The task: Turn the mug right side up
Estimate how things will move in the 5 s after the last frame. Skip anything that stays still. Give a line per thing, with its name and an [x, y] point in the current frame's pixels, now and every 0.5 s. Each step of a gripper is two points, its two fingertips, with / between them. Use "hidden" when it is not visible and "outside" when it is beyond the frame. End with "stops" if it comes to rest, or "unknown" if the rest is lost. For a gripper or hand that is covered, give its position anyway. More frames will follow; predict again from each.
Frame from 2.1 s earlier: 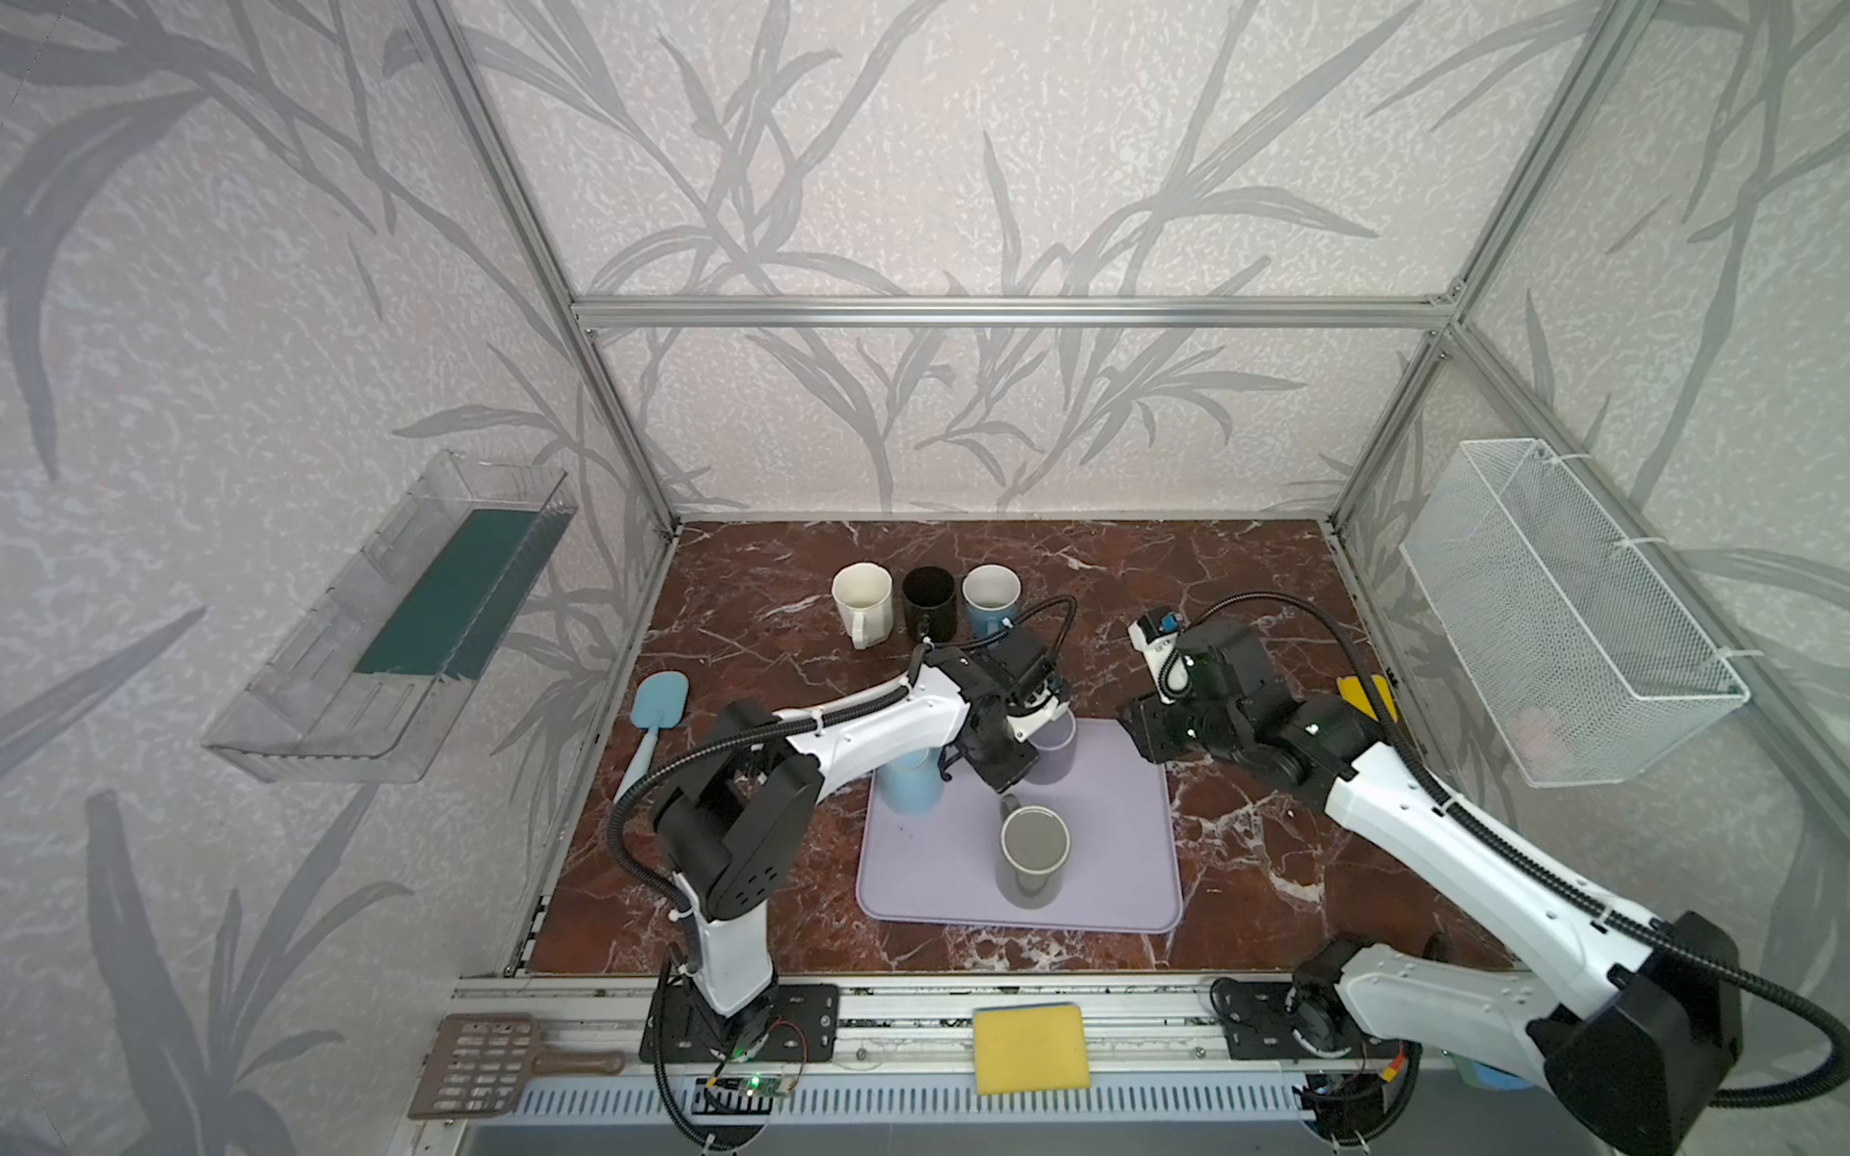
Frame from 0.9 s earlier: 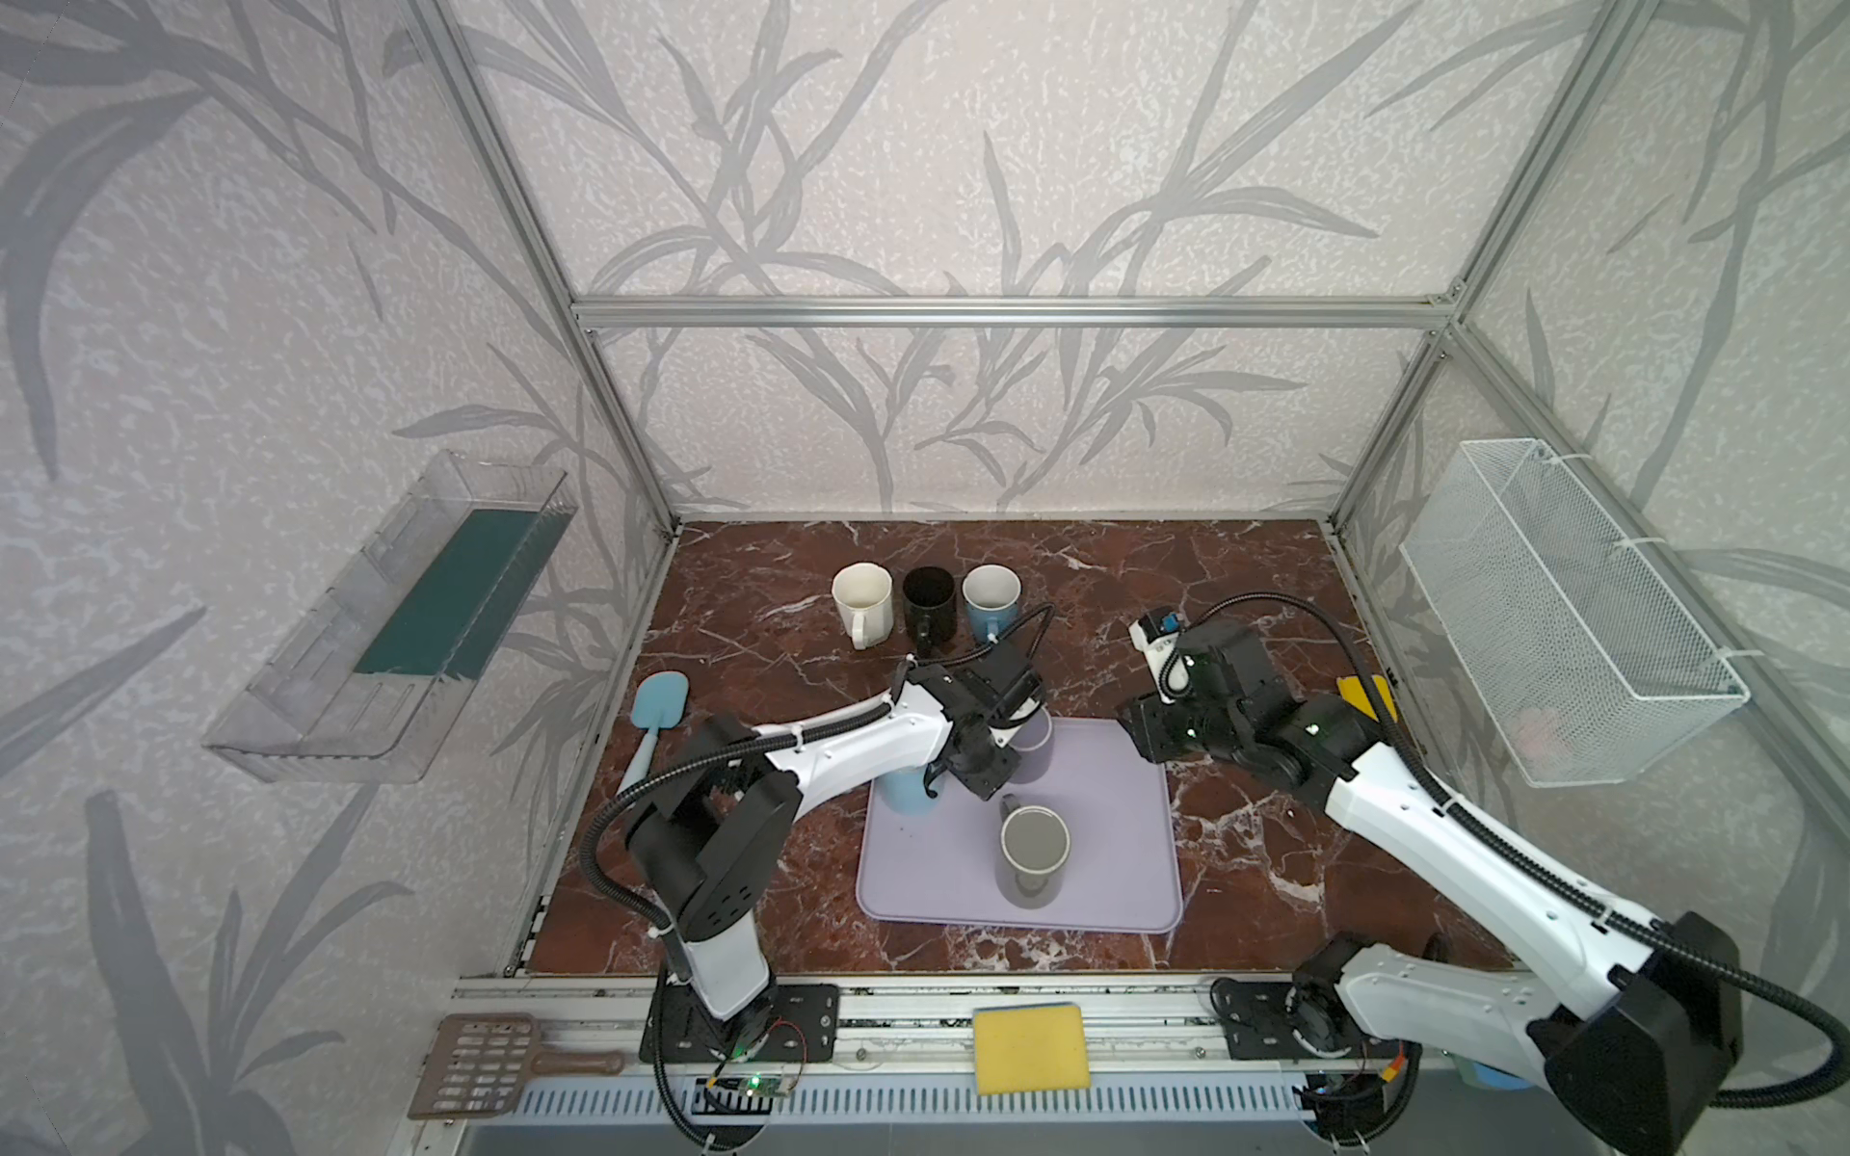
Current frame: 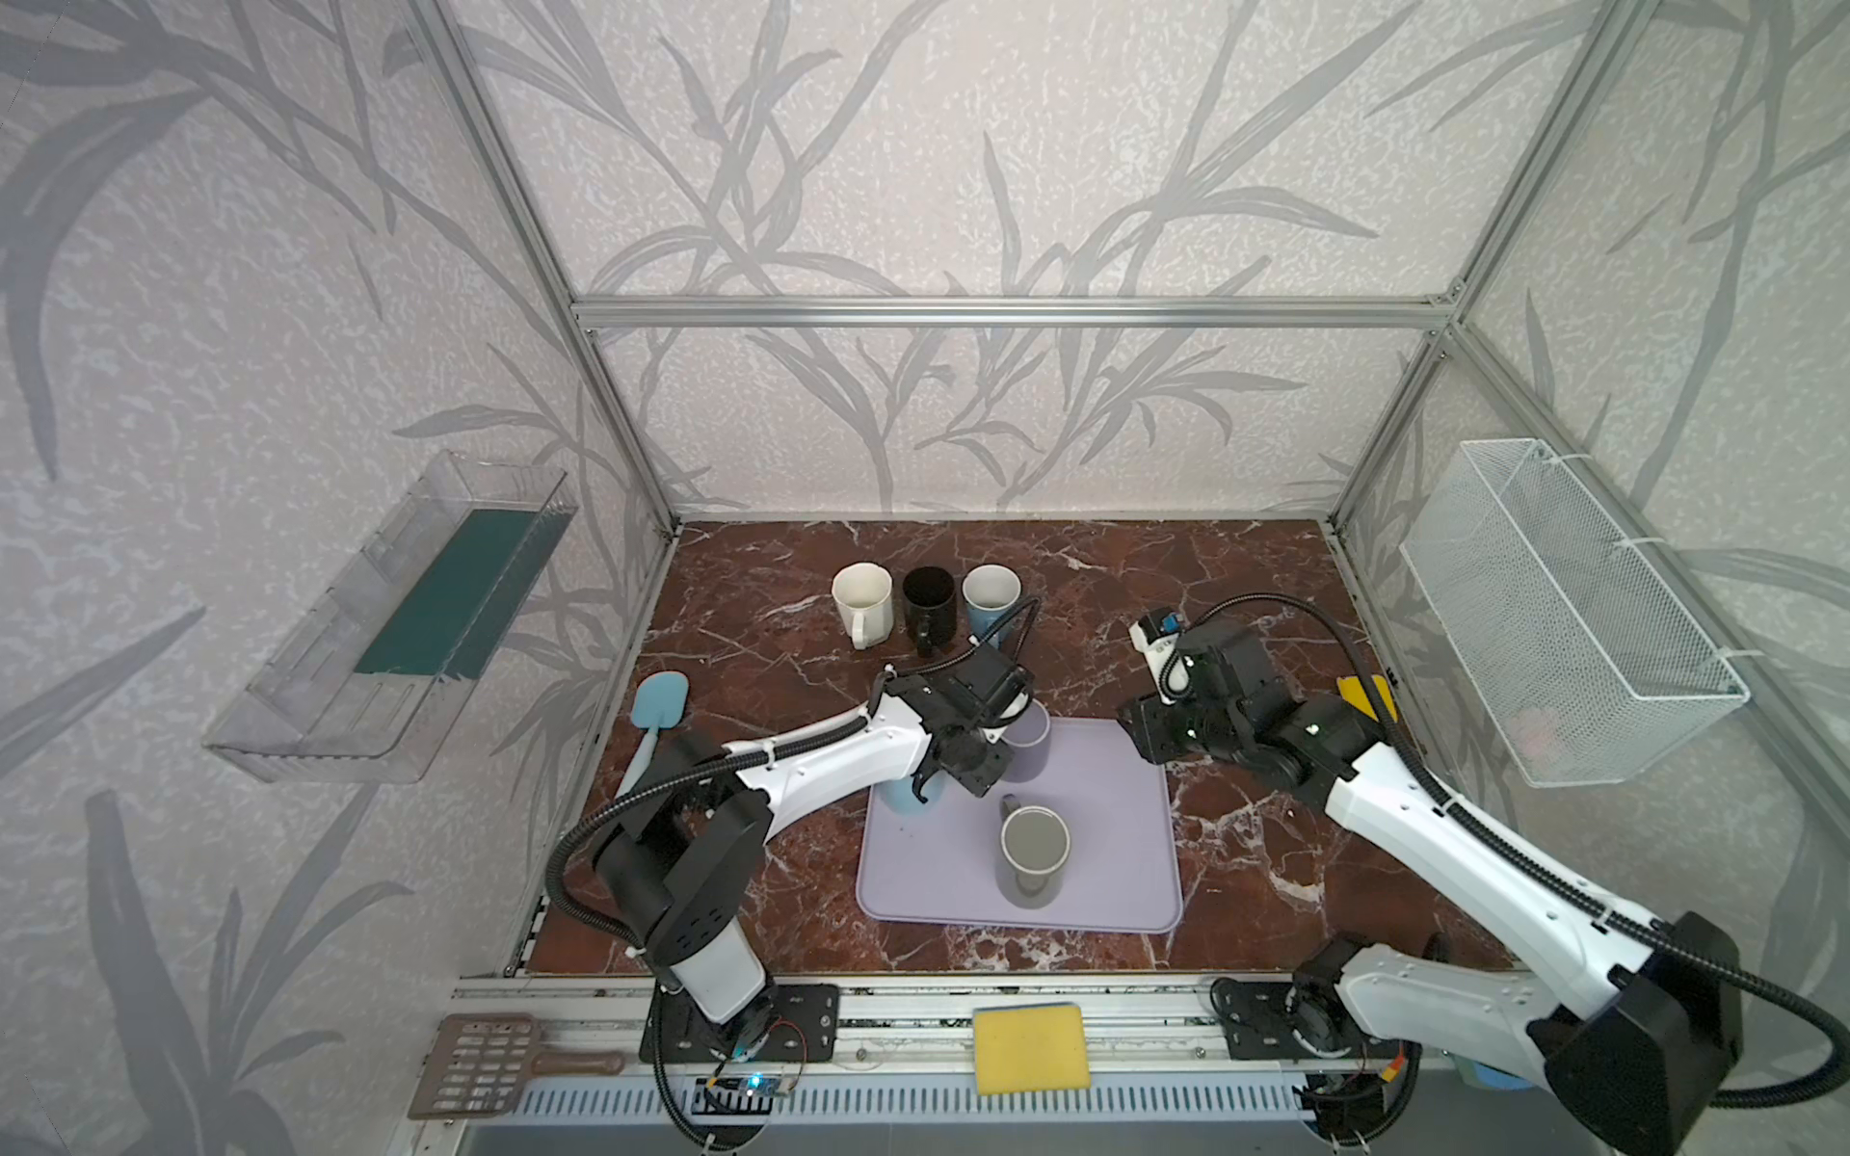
purple mug: [1023, 740] [1026, 737] [1025, 733] [1024, 742] [1026, 756] [1028, 740] [1031, 704] [1009, 738] [986, 763] stops
robot's left gripper: [973, 751]/[984, 761] [977, 753]/[984, 759] [980, 749]/[986, 754] [971, 741]/[977, 746] [976, 748]/[979, 751] [977, 740]/[979, 741] [983, 709]/[985, 710] [985, 644]/[985, 644] [963, 676]/[963, 676] [931, 724]/[940, 726] [934, 787]/[946, 790]

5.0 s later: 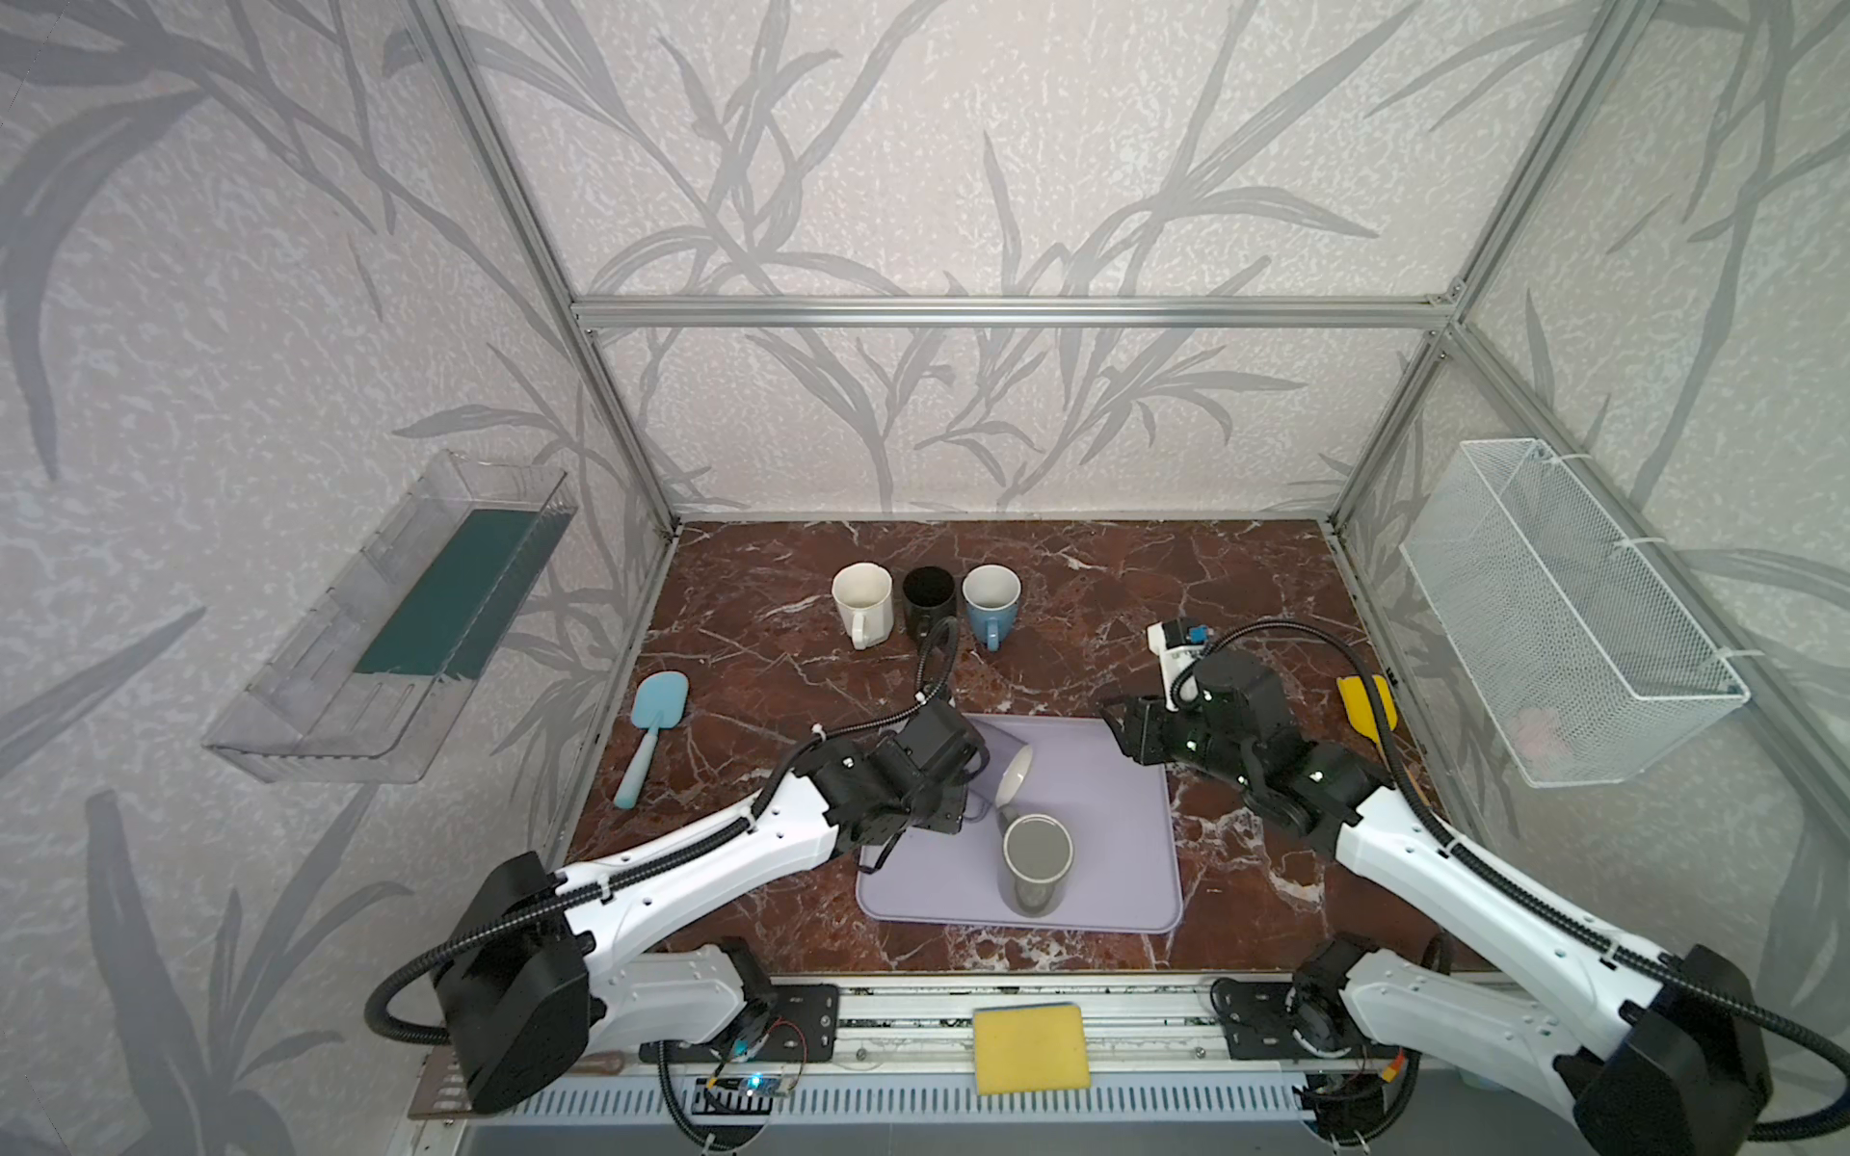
purple mug: [986, 763] [986, 763] [986, 763] [986, 763] [986, 763] [1001, 758] [1019, 752] [1019, 743] [1023, 725] [1028, 708] [1038, 690]
robot's left gripper: [934, 787]/[946, 790] [943, 804]/[961, 806] [952, 811]/[970, 813] [972, 809]/[989, 811] [962, 800]/[981, 802] [970, 788]/[985, 791] [982, 776]/[984, 776] [973, 771]/[975, 771] [978, 753]/[980, 753] [986, 740]/[988, 740] [997, 722]/[999, 721]
robot's right gripper: [1099, 705]/[1128, 703] [1107, 705]/[1137, 702] [1116, 707]/[1148, 704] [1118, 706]/[1150, 703] [1120, 707]/[1151, 704] [1122, 709]/[1154, 705] [1122, 710]/[1154, 706] [1116, 715]/[1146, 712] [1102, 731]/[1130, 728] [1087, 747]/[1110, 750] [1064, 754]/[1085, 757]

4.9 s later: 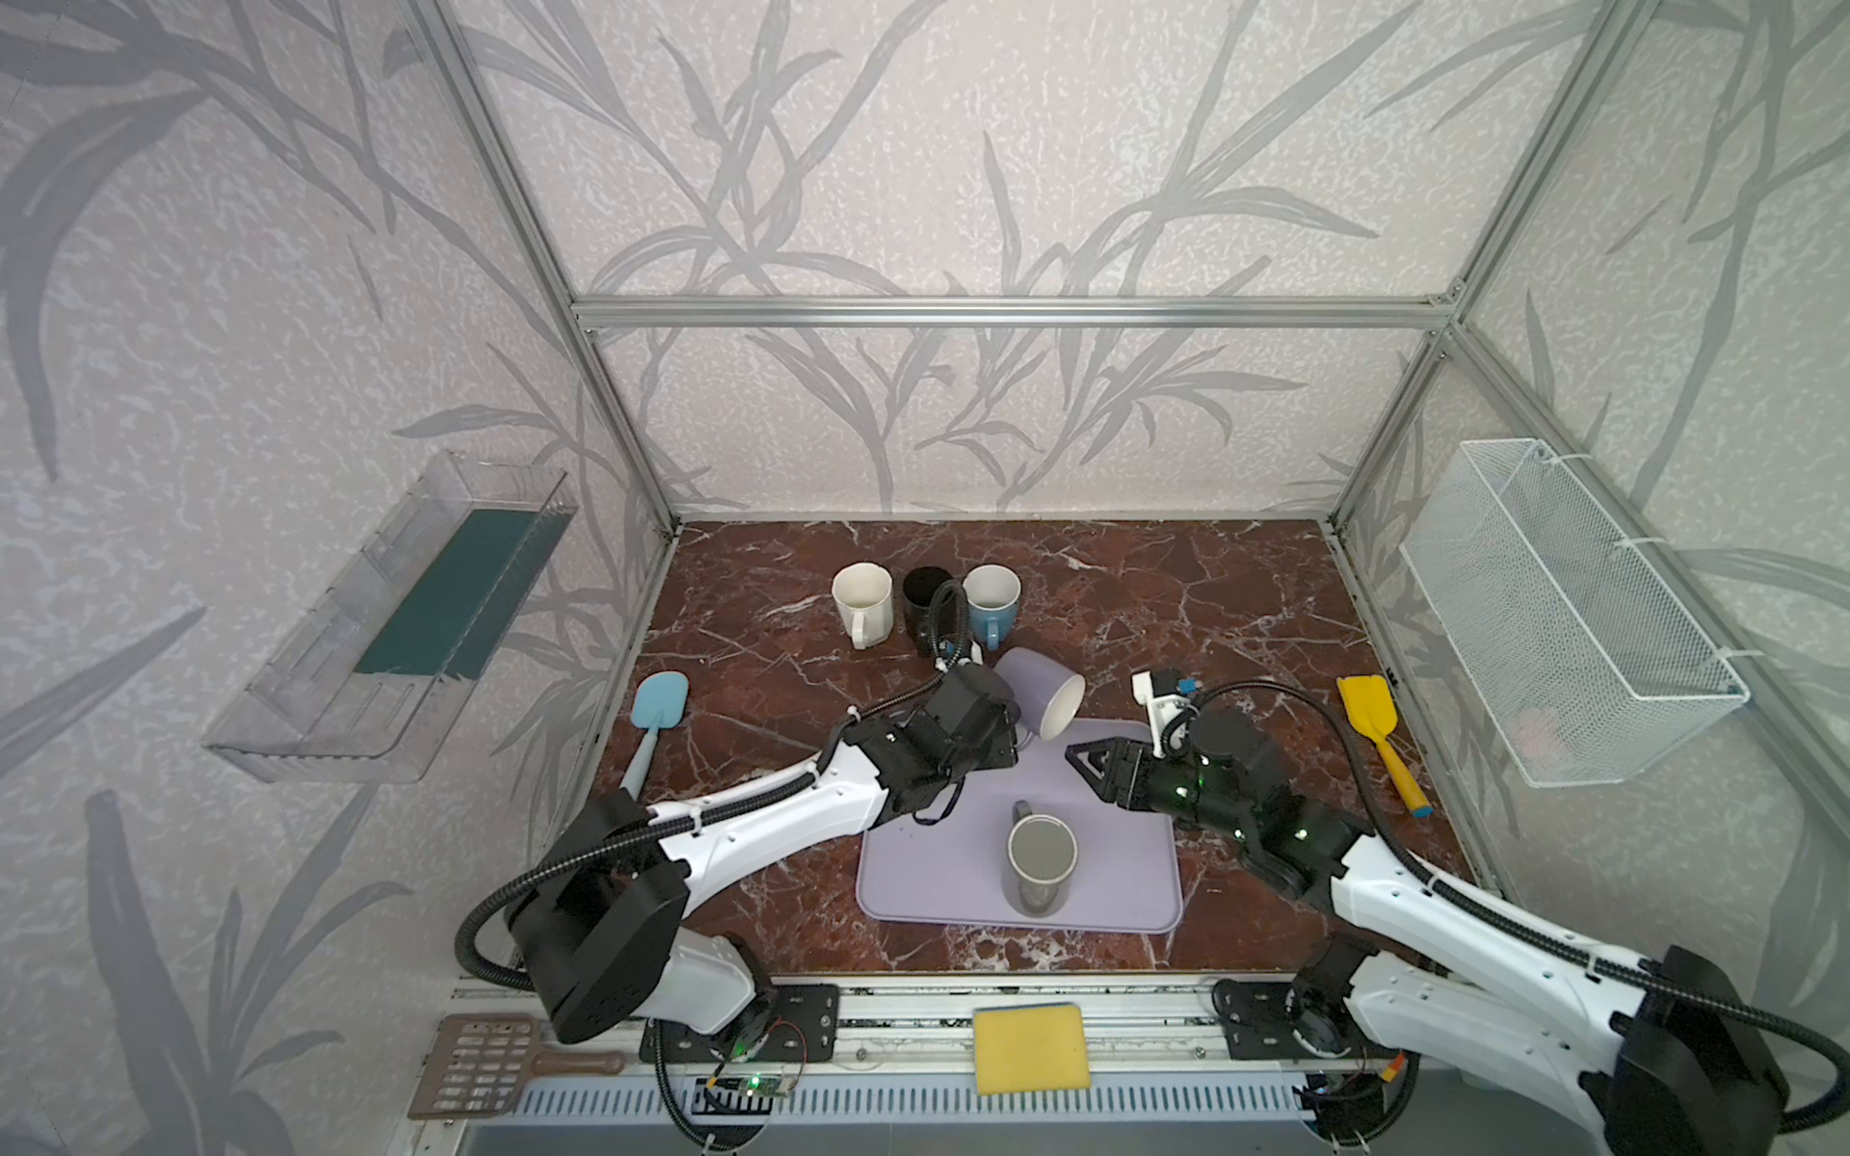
purple mug: [1038, 691] [1038, 685] [1057, 707] [1076, 760] [1093, 823] stops
robot's left gripper: [997, 723]/[998, 723] [1001, 719]/[1003, 718] [1009, 717]/[1010, 716] [1022, 720]/[1022, 720] [1025, 723]/[1025, 723] [1028, 723]/[1028, 723] [1005, 737]/[1006, 737] [962, 740]/[974, 743] [1016, 710]/[1029, 714] [1050, 740]/[1062, 745] [1065, 777]/[1076, 782]
robot's right gripper: [1066, 753]/[1087, 756] [1045, 763]/[1067, 766] [1043, 749]/[1069, 756] [1037, 743]/[1062, 756] [1067, 728]/[1094, 740] [1077, 737]/[1105, 749] [1078, 739]/[1108, 750] [1072, 755]/[1102, 759] [1095, 821]/[1123, 821] [1110, 828]/[1153, 848] [1102, 806]/[1146, 840]

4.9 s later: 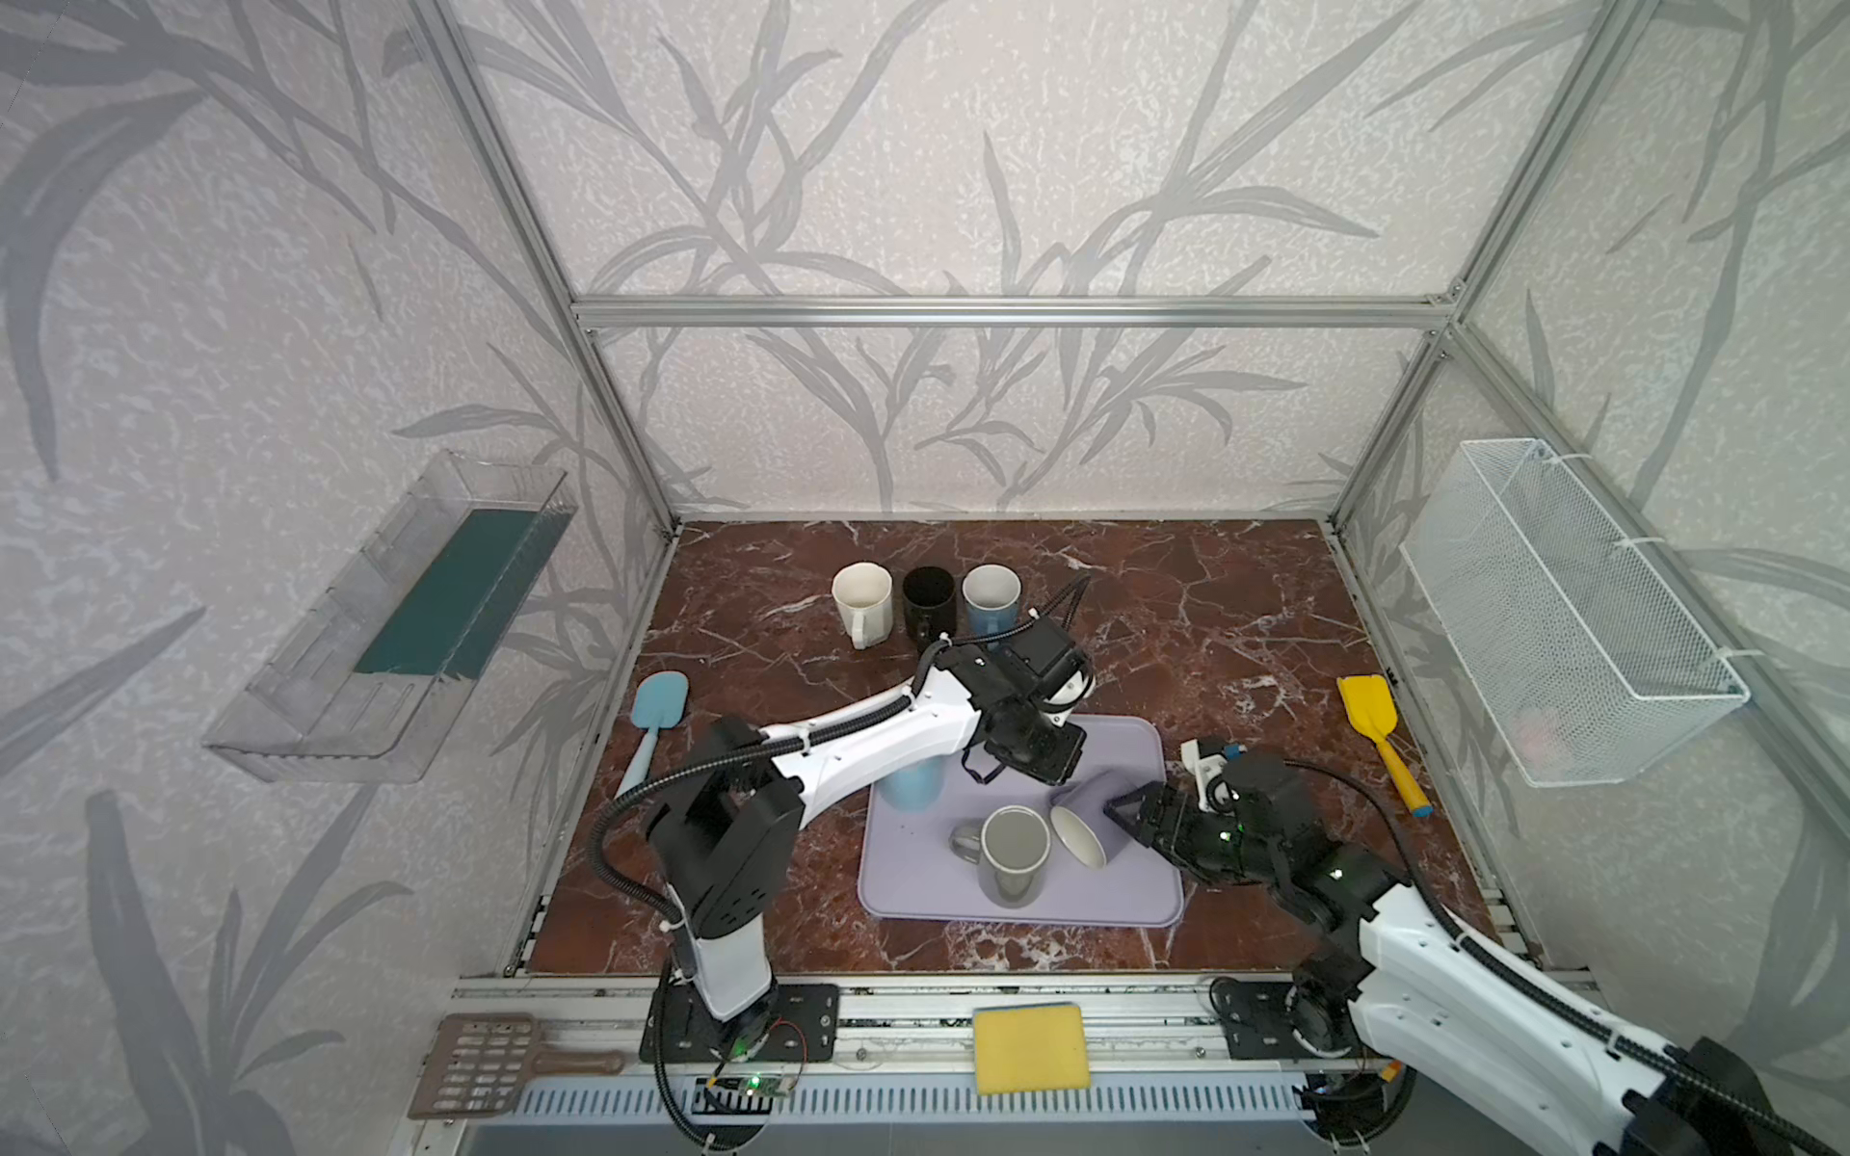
purple mug: [1096, 818] [1098, 818] [1107, 821] [1107, 820] [1107, 818] [1110, 766] [1102, 735] [1099, 714] stops
robot's left gripper: [1062, 769]/[1073, 775] [1069, 793]/[1079, 797] [1073, 803]/[1081, 807] [1067, 804]/[1076, 808] [1054, 801]/[1065, 806] [1049, 789]/[1064, 796] [1045, 742]/[1061, 748] [1039, 731]/[1066, 739] [1042, 730]/[1061, 733] [1053, 723]/[1061, 723] [1058, 685]/[1065, 685]
robot's right gripper: [1106, 808]/[1146, 838] [1096, 794]/[1139, 831] [1085, 797]/[1131, 836] [1079, 804]/[1128, 832] [1073, 803]/[1122, 823] [1079, 749]/[1124, 762] [1074, 725]/[1112, 731] [1071, 712]/[1100, 714] [1068, 703]/[1088, 699] stops

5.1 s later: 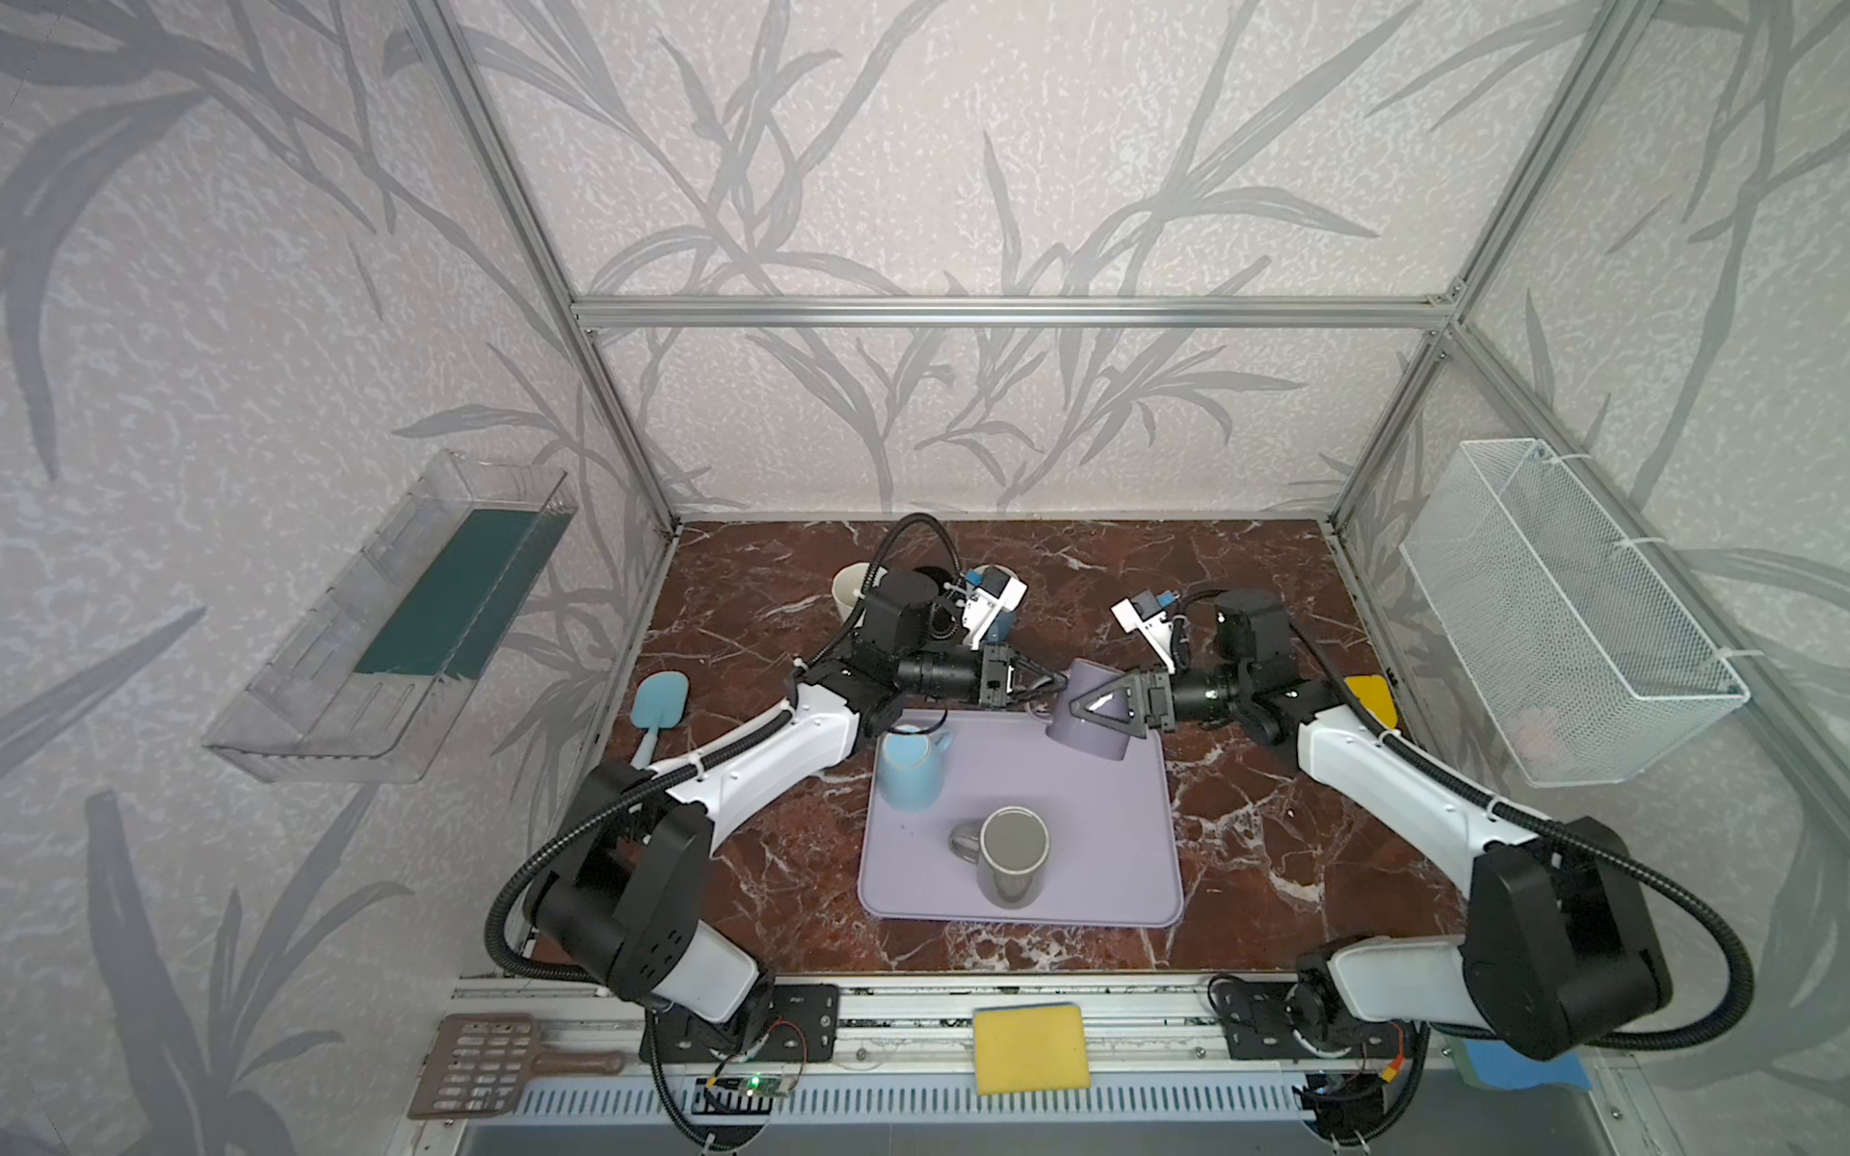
robot's left gripper: [1060, 684]/[1067, 684] [1062, 685]/[1066, 686] [1057, 687]/[1060, 688] [1047, 680]/[1051, 680] [1041, 675]/[1046, 675] [1038, 673]/[1043, 673] [1041, 677]/[1046, 676] [1040, 693]/[1047, 690] [1047, 694]/[1053, 693] [1046, 707]/[1050, 708] [1044, 721]/[1048, 722]

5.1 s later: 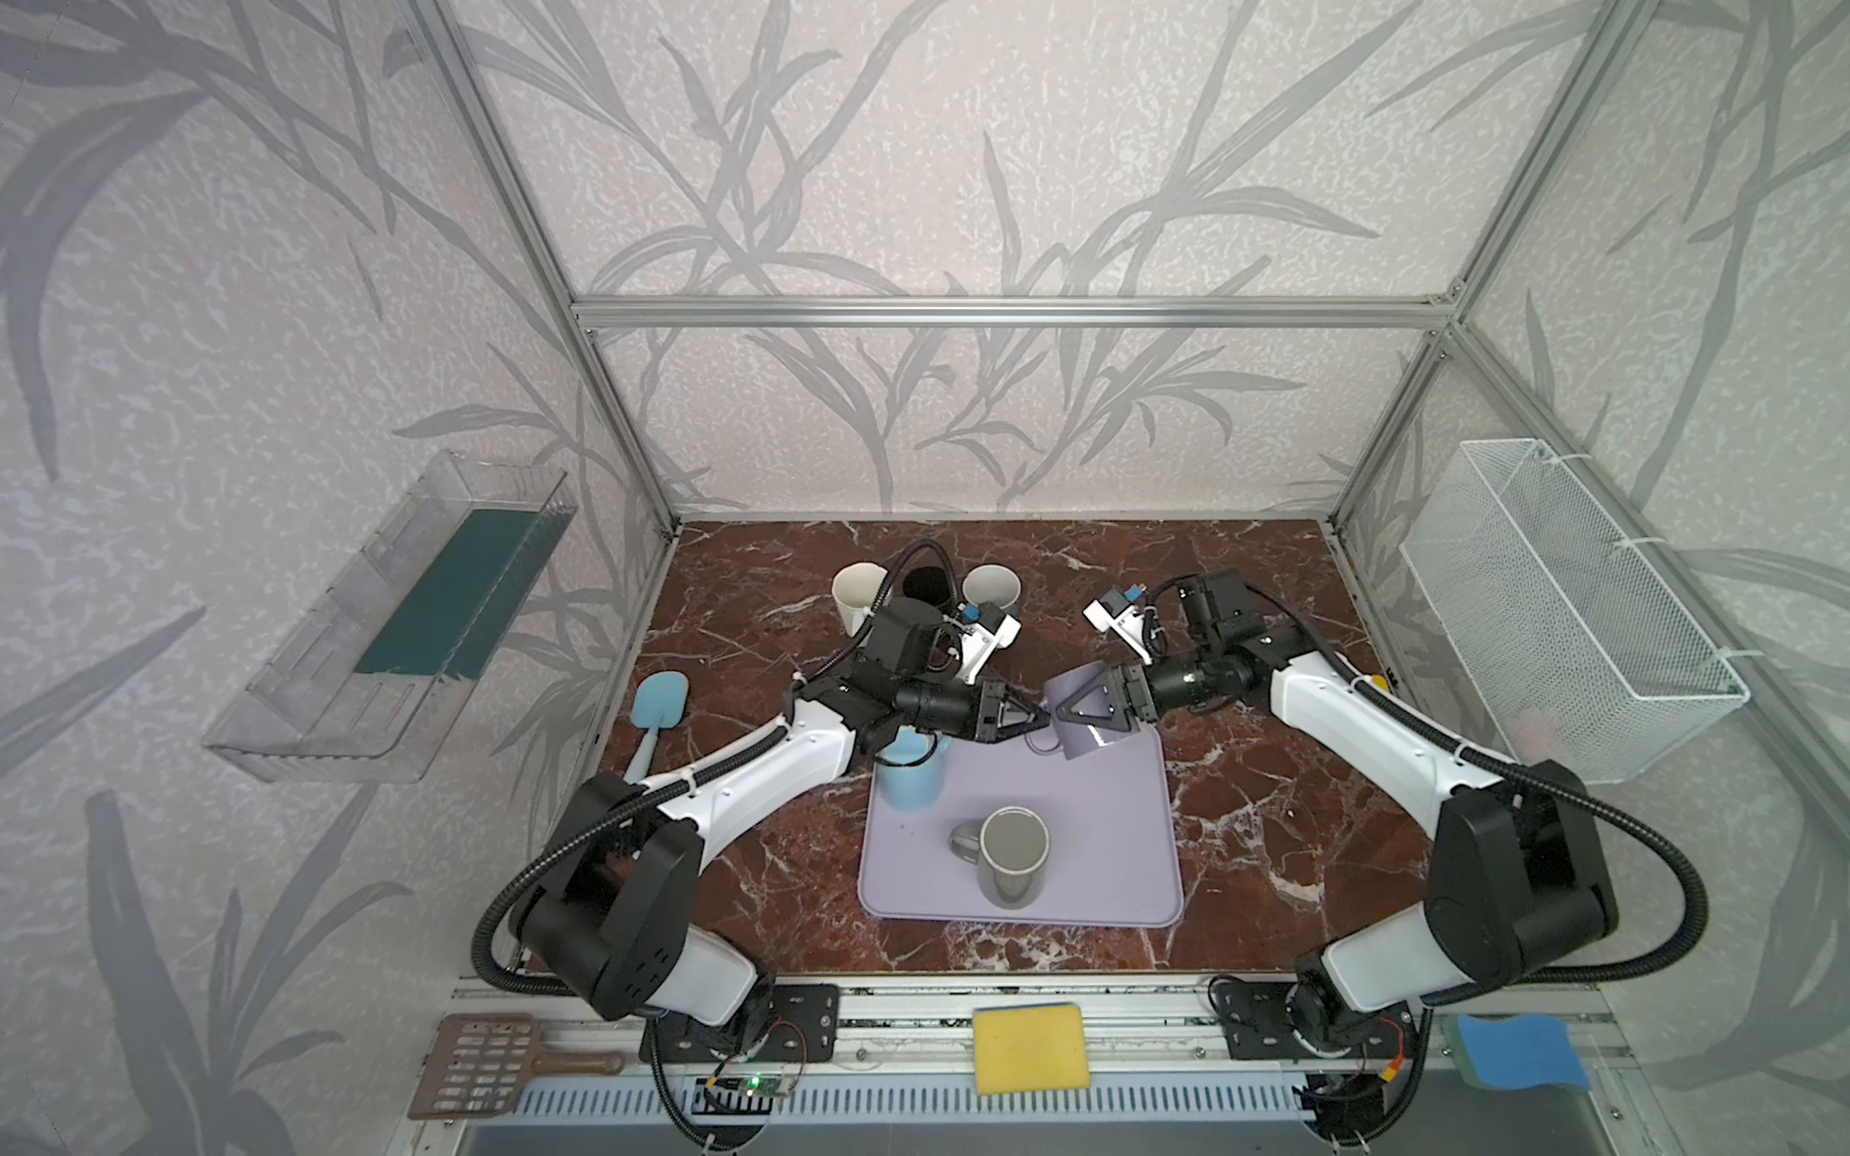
purple mug: [1087, 708] [1080, 702] [1073, 696] [1068, 688] [1067, 684] [1067, 683] [1066, 686] [1063, 689] stops
robot's left gripper: [1043, 721]/[1048, 721] [1038, 717]/[1043, 717] [1028, 709]/[1033, 709] [1029, 709]/[1036, 708] [1033, 715]/[1041, 713] [1033, 713]/[1037, 712] [1025, 715]/[1035, 711] [1021, 708]/[1027, 706] [1020, 709]/[1024, 708] [1001, 702]/[1006, 701] [1000, 698]/[1005, 696]
robot's right gripper: [1057, 713]/[1074, 703] [1051, 702]/[1071, 694] [1044, 695]/[1066, 692] [1042, 691]/[1060, 687] [1042, 681]/[1056, 670] [1042, 683]/[1056, 673] [1042, 688]/[1054, 676] [1041, 694]/[1052, 683] [1039, 695]/[1052, 689] [1026, 686]/[1044, 686] [1024, 681]/[1040, 686]

